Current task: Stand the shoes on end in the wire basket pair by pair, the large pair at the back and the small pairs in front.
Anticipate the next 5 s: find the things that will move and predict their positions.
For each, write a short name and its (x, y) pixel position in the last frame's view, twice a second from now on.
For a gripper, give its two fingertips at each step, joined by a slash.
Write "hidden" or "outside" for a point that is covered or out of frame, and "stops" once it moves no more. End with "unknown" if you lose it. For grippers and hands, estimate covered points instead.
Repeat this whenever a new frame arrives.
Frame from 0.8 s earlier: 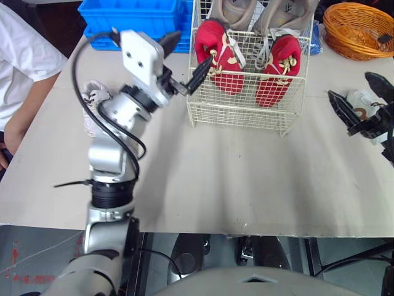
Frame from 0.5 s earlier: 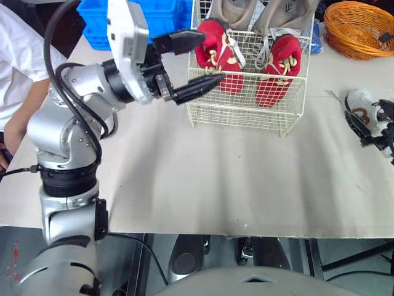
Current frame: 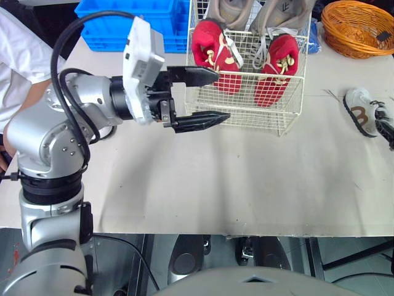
white sneaker with brown trim: (371, 113) (370, 113) (373, 98) (368, 54) (273, 128) (244, 130) (243, 121) (246, 107) (249, 95) (271, 72) (290, 80)
left gripper: (220, 76)/(231, 115) (223, 85)/(235, 122) (222, 84)/(234, 120) (214, 83)/(224, 116) (221, 98)/(226, 132) (227, 120)/(229, 148) (222, 118)/(227, 131) (225, 109)/(231, 122) (228, 102)/(235, 115) (220, 89)/(235, 116) (216, 83)/(231, 113)
right gripper: (375, 121)/(377, 107) (365, 122)/(388, 121) (372, 124)/(383, 122) outside (297, 135)/(302, 124) (261, 115)/(265, 125) (268, 93)/(271, 138) (268, 88)/(271, 117) (266, 86)/(271, 92) (286, 72)/(292, 68) (303, 82)/(311, 78)

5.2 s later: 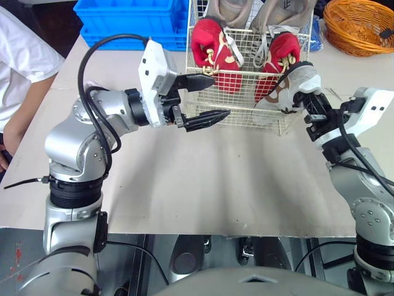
white sneaker with brown trim: (97, 110) (97, 110) (97, 110) (95, 110) (91, 112) (84, 115) (44, 37) (158, 9) (185, 40) (199, 50) (204, 66)
red sneaker with cream laces: (219, 56) (219, 56) (219, 56) (219, 56) (219, 56) (219, 56) (219, 56) (219, 56) (219, 56) (222, 57) (228, 58)
left gripper: (215, 80)/(231, 112) (175, 65)/(194, 91) (97, 71)/(123, 81) (71, 91)/(87, 92) (81, 102)/(84, 105) (73, 107)/(75, 111) (23, 26)/(27, 32) (122, 0)/(128, 0) (159, 35)/(168, 35) (179, 46)/(188, 45) (188, 64)/(196, 64)
right gripper: (299, 96)/(307, 92) (290, 132)/(309, 113) (267, 158)/(285, 125) (250, 164)/(265, 125) (246, 164)/(261, 126) (246, 162)/(261, 125) (243, 154)/(259, 114) (249, 125)/(268, 89) (268, 126)/(289, 96) (276, 126)/(300, 98) (277, 127)/(302, 100)

